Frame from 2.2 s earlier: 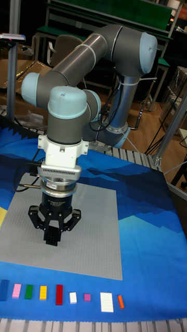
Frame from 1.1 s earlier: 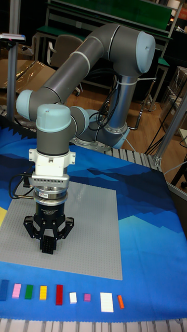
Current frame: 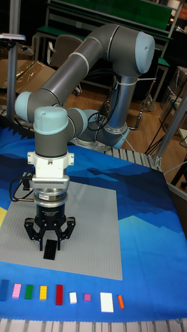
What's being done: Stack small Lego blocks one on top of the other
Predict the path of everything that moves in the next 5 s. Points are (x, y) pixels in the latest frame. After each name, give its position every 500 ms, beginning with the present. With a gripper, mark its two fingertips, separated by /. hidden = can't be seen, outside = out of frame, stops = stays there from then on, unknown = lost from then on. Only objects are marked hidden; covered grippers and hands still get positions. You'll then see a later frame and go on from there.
black two-finger gripper: (41, 250)/(59, 249) (43, 247)/(55, 247) (44, 245)/(51, 245) (46, 245)/(51, 245) (48, 246)/(51, 247) (49, 247)/(51, 247) (48, 248)/(51, 248) (48, 249)/(51, 249) (48, 251)/(51, 252) (49, 254)/(51, 254) (49, 256)/(52, 256)

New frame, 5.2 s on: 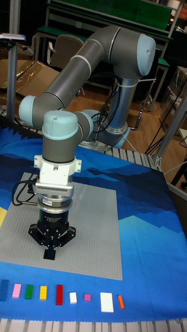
black Lego plate: (50, 250) (50, 250) (50, 251) (51, 253) (51, 253) (50, 252) (50, 250) (50, 248) (50, 245) (49, 242) (49, 238)
gray Lego baseplate: (62, 227) (62, 227) (62, 227) (62, 227) (62, 227) (62, 227) (63, 225) (63, 224) stops
black two-finger gripper: (49, 256)/(52, 257) (49, 256)/(52, 256) (49, 257)/(52, 257) (50, 258)/(52, 259) (49, 259)/(52, 259) (49, 257)/(51, 258) (49, 255)/(51, 256) (49, 253)/(51, 254) (49, 250)/(51, 251) (48, 246)/(51, 246) (48, 242)/(51, 242)

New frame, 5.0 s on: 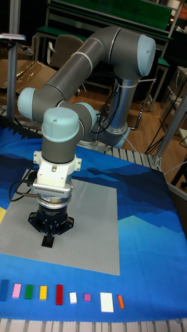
black two-finger gripper: (48, 242)/(51, 242) (48, 244)/(51, 245) (49, 247)/(51, 247) (49, 244)/(51, 244) (48, 241)/(51, 241) (48, 240)/(50, 240) (47, 242)/(49, 242) (47, 241)/(50, 242) (48, 241)/(51, 241) (49, 240)/(51, 241) (52, 238)/(54, 238)

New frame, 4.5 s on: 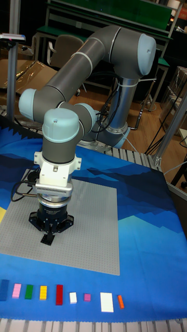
black two-finger gripper: (49, 240)/(51, 241) (52, 238)/(54, 238) (55, 236)/(57, 237) (57, 238)/(60, 238) (60, 239)/(62, 239) (60, 240)/(62, 240) (58, 240)/(61, 241) (57, 241)/(60, 242) (56, 242)/(59, 243) (57, 241)/(60, 242) (58, 240)/(61, 240)

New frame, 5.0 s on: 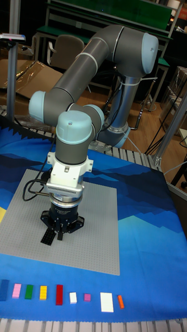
black two-finger gripper: (58, 240)/(61, 240) (59, 237)/(61, 237) (58, 235)/(60, 236) (56, 235)/(59, 235) (54, 235)/(57, 235) (54, 235)/(57, 235) (53, 236)/(56, 237) (52, 238)/(55, 238) (52, 239)/(55, 239) (52, 239)/(54, 239) (50, 238)/(52, 238)

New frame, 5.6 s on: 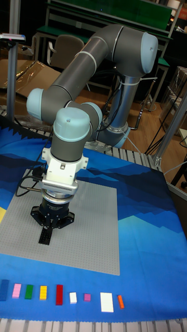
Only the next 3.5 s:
black two-finger gripper: (48, 236)/(50, 236) (45, 234)/(48, 234) (43, 232)/(45, 232) (40, 231)/(42, 231) (38, 232)/(41, 233) (38, 233)/(41, 233) (39, 232)/(41, 232) (40, 231)/(42, 232)

